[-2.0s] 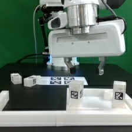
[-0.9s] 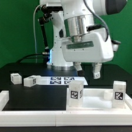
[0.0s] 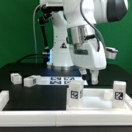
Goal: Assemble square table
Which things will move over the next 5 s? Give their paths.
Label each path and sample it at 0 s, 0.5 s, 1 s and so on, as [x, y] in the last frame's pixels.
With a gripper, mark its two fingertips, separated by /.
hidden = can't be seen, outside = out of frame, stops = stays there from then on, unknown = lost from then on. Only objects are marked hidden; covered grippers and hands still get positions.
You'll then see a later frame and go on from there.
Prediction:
white square tabletop: [99, 101] [99, 101] [97, 100] [97, 99] [97, 98] [93, 97] [87, 96] [81, 94] [82, 91] [81, 90] [79, 91]
gripper: [86, 80]/[94, 83] [85, 87]/[89, 92] [88, 90]/[90, 95] [89, 92]/[89, 92] [89, 92]/[89, 92] [85, 90]/[85, 91] [72, 90]/[73, 91] [57, 90]/[58, 91] [56, 91]/[58, 91] [56, 91]/[58, 91] [67, 96]/[68, 96]

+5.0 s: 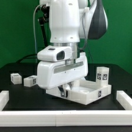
white square tabletop: [79, 91] [74, 90] [80, 94] [93, 98] [96, 99] [99, 101] [100, 101] stops
gripper: [67, 96]/[68, 96] [70, 97]/[70, 96] [73, 98]/[73, 97] [95, 106]/[95, 105] [95, 106]/[95, 106] [106, 110]/[105, 109] [105, 110]/[103, 107] [107, 113]/[101, 105] [105, 112]/[100, 104] [88, 86]/[90, 82] [76, 81]/[85, 78]

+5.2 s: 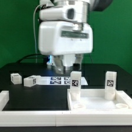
gripper: [60, 72]/[73, 69] [48, 69]/[68, 67] [34, 71]/[57, 69] [25, 72]/[47, 71] [21, 72]/[39, 71] [23, 75]/[41, 73] [14, 77]/[30, 77] [20, 78]/[35, 78] [21, 79]/[36, 79] [26, 80]/[41, 81] [30, 81]/[38, 81]

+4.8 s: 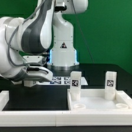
white table leg: [32, 81] [34, 81] [31, 78] [28, 63] [41, 60] [54, 58] [66, 56] [96, 64] [116, 69] [119, 73] [119, 81]
gripper: [28, 81]/[40, 81] [31, 81]/[37, 81] [29, 78]/[35, 78] [26, 63]/[33, 63] [17, 52]/[26, 50] [20, 54]/[29, 53] [63, 55]/[73, 54] [64, 56]/[74, 55] [115, 66]/[126, 66] [113, 71]/[124, 71] [114, 79]/[126, 79]

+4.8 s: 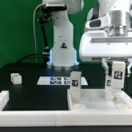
white table leg: [118, 78] [122, 86] [123, 88] [123, 87] [125, 90] [123, 93] stops
gripper: [113, 75]/[124, 75] [117, 83]/[128, 83] [121, 86]/outside [118, 83]/[129, 83] [121, 87]/[131, 87] [119, 87]/outside [113, 87]/outside [110, 84]/outside [102, 79]/[129, 79] [104, 80]/[131, 80] [112, 89]/outside

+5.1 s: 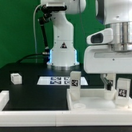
gripper: [112, 89]/outside [118, 90]/[130, 91] [122, 90]/[125, 92] [122, 90]/[125, 93] [112, 88]/outside [109, 89]/outside [115, 89]/[126, 90] [115, 89]/[119, 92] [118, 88]/[119, 91] [117, 86]/[131, 92] [116, 87]/outside

